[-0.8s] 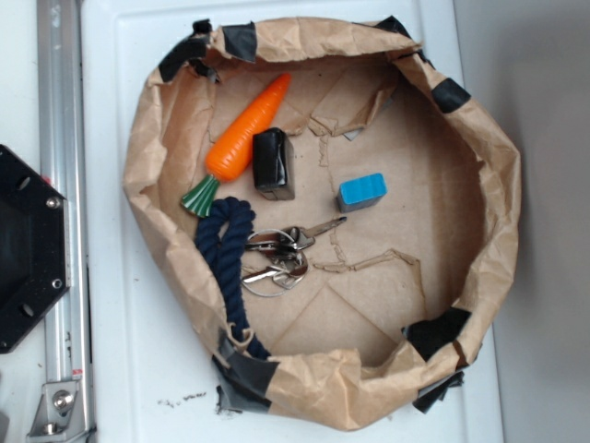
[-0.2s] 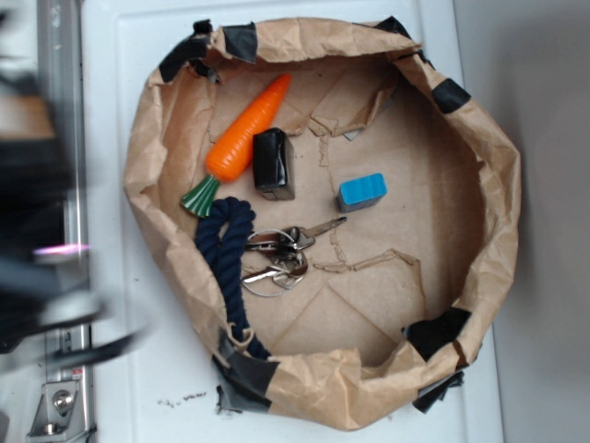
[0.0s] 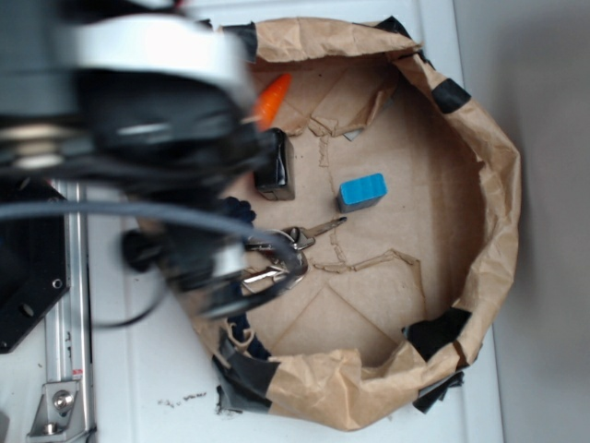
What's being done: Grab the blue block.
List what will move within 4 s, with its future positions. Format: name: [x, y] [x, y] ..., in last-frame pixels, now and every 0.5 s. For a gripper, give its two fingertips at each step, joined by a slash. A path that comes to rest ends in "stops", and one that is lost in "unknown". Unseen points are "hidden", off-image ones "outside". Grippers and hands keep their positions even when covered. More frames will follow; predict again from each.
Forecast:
blue block: [361, 192] hidden [365, 193] [365, 193] [339, 192] [307, 191] [291, 190] [286, 195] [293, 197]
robot's right gripper: [181, 151]/[201, 264] [308, 162]/[330, 253] [407, 207]/[423, 276] [416, 233]/[427, 278] [371, 198]/[390, 281] [358, 175]/[380, 262] [327, 164]/[331, 249] [304, 185]/[301, 247] [305, 190]/[302, 249]

